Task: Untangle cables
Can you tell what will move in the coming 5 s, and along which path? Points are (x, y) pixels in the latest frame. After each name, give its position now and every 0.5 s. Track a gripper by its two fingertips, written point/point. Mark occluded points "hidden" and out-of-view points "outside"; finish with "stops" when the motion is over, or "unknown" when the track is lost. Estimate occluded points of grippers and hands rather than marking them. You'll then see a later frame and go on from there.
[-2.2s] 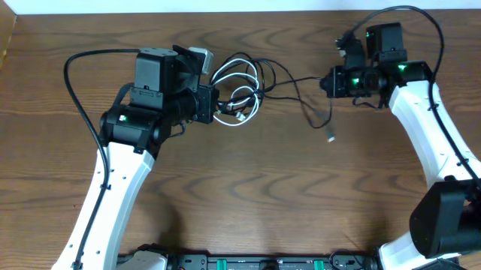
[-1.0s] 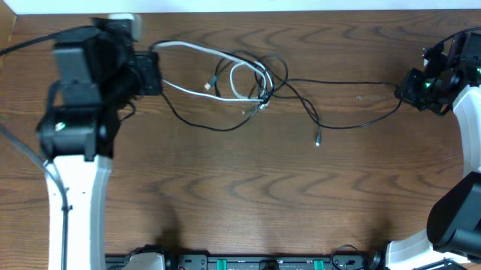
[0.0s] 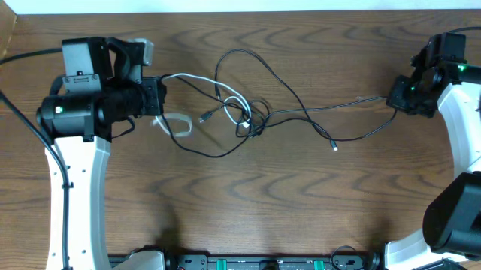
white cable: (201, 103) (199, 75) (193, 103) (216, 137) (216, 145) (216, 145) (216, 145) (219, 143) (230, 129) (225, 119) (213, 111)
long black cable: (302, 102) (324, 99) (316, 105) (302, 113) (302, 113) (302, 113) (302, 113) (302, 113) (303, 111) (295, 109) (284, 103)
short black cable: (237, 121) (218, 94) (213, 117) (206, 152) (204, 152) (204, 152) (204, 152) (206, 150) (220, 138) (222, 130) (214, 125)
robot's left gripper: (163, 88)/(164, 89) (98, 60)/(99, 60) (107, 83)/(108, 83) (151, 97)/(174, 96) (204, 110)/(225, 112) (237, 120)/(255, 119) (248, 142)/(257, 142) (252, 142)/(254, 142) (259, 101)/(260, 101) (250, 93)/(251, 93) (228, 85)/(230, 85)
robot's right gripper: (397, 103)/(397, 103) (434, 112)/(434, 112) (426, 114)/(426, 114) (387, 103)/(404, 111) (369, 99)/(387, 106) (369, 99)/(389, 106) (370, 99)/(390, 106) (368, 99)/(389, 106) (340, 90)/(354, 95) (305, 77)/(314, 76) (260, 84)/(276, 86)

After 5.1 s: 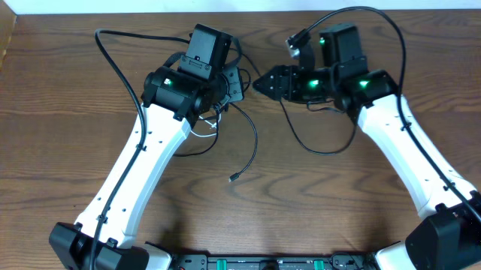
white cable: (210, 109) (210, 109) (210, 109) (222, 109) (258, 110) (272, 110) (265, 111) (260, 111) (236, 108) (175, 108) (153, 109)
long black cable: (282, 101) (282, 101) (282, 101) (283, 100) (285, 95) (286, 92) (286, 92) (286, 93) (280, 94) (245, 106) (210, 127)
short black cable: (212, 124) (212, 124) (212, 124) (223, 125) (256, 127) (266, 130) (263, 131) (260, 131) (251, 122) (208, 116) (174, 116)
robot's left gripper: (228, 85)/(229, 85) (227, 85)/(229, 85) (227, 85)/(229, 85) (227, 86)/(228, 85) (195, 75)/(196, 75) (170, 84)/(171, 83) (213, 89)/(239, 87) (244, 99)/(261, 99) (211, 84)/(212, 84) (122, 76)/(123, 76) (119, 65)/(121, 64)
robot's right gripper: (255, 85)/(271, 88) (246, 84)/(261, 88) (240, 83)/(254, 87) (232, 93)/(235, 93) (282, 97)/(282, 97) (295, 95)/(295, 95) (279, 89)/(279, 89) (280, 90)/(280, 90) (317, 97)/(317, 97) (349, 112)/(349, 112) (326, 105)/(327, 105)

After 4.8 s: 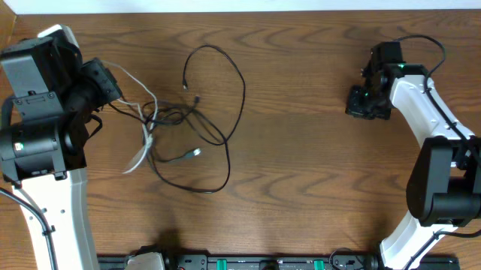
white cable: (135, 114) (178, 102) (203, 102) (214, 109) (267, 104) (284, 97) (283, 119) (284, 116) (284, 114) (284, 113) (276, 90)
long black cable: (204, 126) (218, 129) (225, 134) (229, 136) (250, 130) (256, 130) stops
short black cable: (158, 120) (198, 110) (223, 108) (227, 114) (242, 126) (254, 121) stops
robot's left gripper: (100, 72)/(102, 72) (162, 49)/(163, 48) (183, 72)/(184, 72) (187, 84)/(188, 83) (154, 92)/(170, 86) (155, 93)/(174, 87) (165, 89)/(186, 86) (219, 65)/(245, 70) (245, 77)/(267, 83) (255, 84)/(264, 87) (253, 36)/(254, 36)
robot's right gripper: (352, 112)/(352, 112) (280, 90)/(290, 84) (226, 97)/(237, 77) (218, 85)/(219, 84) (292, 69)/(292, 69) (321, 61)/(321, 61) (459, 72)/(459, 72) (413, 68)/(413, 68) (366, 68)/(381, 65) (363, 70)/(380, 67) (352, 70)/(367, 68)

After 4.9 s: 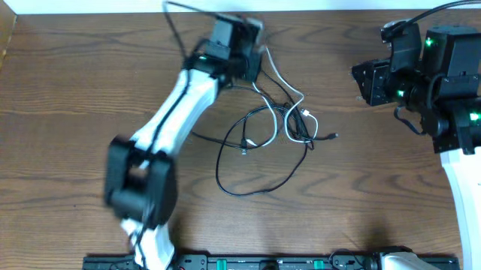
white cable: (278, 99) (267, 56) (246, 66) (240, 71) (262, 59) (289, 41) (267, 56) (244, 81) (232, 78) (253, 65) (271, 59)
long black cable: (256, 130) (256, 133) (256, 134) (256, 134) (256, 136) (257, 141) stops
short black cable: (254, 120) (244, 116) (241, 117) (239, 117) (242, 117) (265, 124) (262, 132) (263, 139) stops
robot's left gripper: (255, 59)/(256, 60) outside/(239, 0) outside outside outside outside (227, 32)/(228, 32) (201, 63)/(203, 64) (198, 77)/(199, 77) (229, 82)/(231, 82) (260, 85)/(261, 85)
robot's right gripper: (353, 70)/(369, 68) (340, 72)/(356, 69) (309, 83)/(325, 74) (258, 123)/(266, 103) (269, 91)/(269, 91) (329, 69)/(329, 69) (286, 111)/(286, 111) (247, 127)/(247, 127) (236, 134)/(236, 134) (256, 75)/(256, 75) (262, 58)/(266, 55)

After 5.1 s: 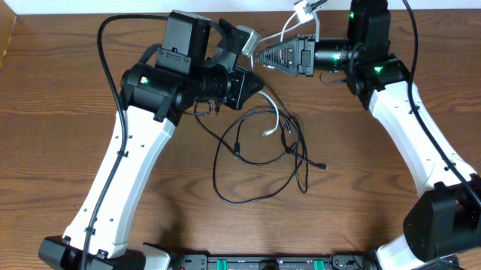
white cable: (274, 59) (274, 62) (263, 79) (355, 46) (426, 56) hidden hidden (462, 73) (460, 67) (453, 77) (453, 77)
robot's left gripper: (260, 84)/(261, 84) (261, 83)/(262, 83) (256, 80)/(267, 85) (230, 68)/(251, 75) (229, 67)/(251, 74) (228, 64)/(250, 71) (229, 62)/(251, 68) (229, 63)/(251, 69) (229, 64)/(251, 70) (229, 63)/(251, 69) (187, 70)/(214, 72)
robot's right gripper: (261, 56)/(264, 53) (243, 58)/(247, 55) (248, 57)/(248, 57) (357, 1)/(357, 1) outside outside (457, 4)/outside (440, 41)/(474, 59) (426, 78)/(465, 89) (396, 81)/(428, 89) (337, 77)/(364, 77)

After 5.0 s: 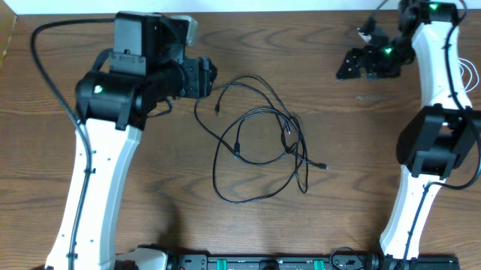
long black cable: (257, 141) (257, 141) (257, 141) (257, 141) (257, 141) (257, 141) (257, 141) (251, 148) (245, 155) (234, 155) (224, 155)
short black cable: (263, 139) (263, 139) (263, 139) (263, 139) (263, 139) (263, 139) (263, 139) (247, 122) (232, 105) (219, 95) (207, 84)
robot's left gripper: (187, 70)/(214, 72) (188, 83)/(214, 81) (242, 103)/(266, 104) (287, 141)/(309, 148) (287, 146)/(304, 152) (286, 146)/(305, 152) (287, 148)/(302, 153) (283, 133)/(284, 134) (225, 71)/(227, 71) (182, 48)/(184, 48) (173, 39)/(175, 39)
robot's right gripper: (337, 77)/(364, 77) (330, 66)/(365, 65) (387, 52)/(428, 61) (388, 53)/(429, 63) (387, 56)/(429, 65) (387, 56)/(429, 65) (387, 56)/(429, 65) (383, 55)/(424, 64) (311, 49)/(345, 47) (256, 85)/(273, 61) (249, 86)/(272, 67)

